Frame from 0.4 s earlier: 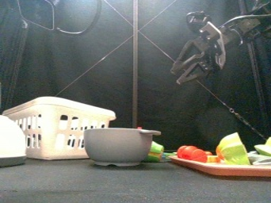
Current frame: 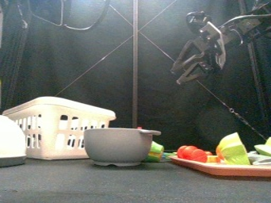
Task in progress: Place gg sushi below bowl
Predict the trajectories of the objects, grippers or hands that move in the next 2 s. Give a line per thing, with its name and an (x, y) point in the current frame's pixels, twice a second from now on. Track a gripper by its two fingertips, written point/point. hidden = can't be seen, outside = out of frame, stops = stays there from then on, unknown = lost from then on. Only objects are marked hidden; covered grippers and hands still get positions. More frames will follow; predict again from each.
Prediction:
egg sushi toy: hidden (29, 83) (70, 106) (92, 123) (89, 133)
left gripper: outside (36, 81)/(46, 88) (76, 107)/(81, 111) (98, 127)/(100, 129) (95, 138)/(98, 139)
right gripper: (178, 83)/(172, 72) (180, 85)/(174, 75) (182, 88)/(176, 78) (183, 89)/(177, 80) (183, 89)/(177, 80)

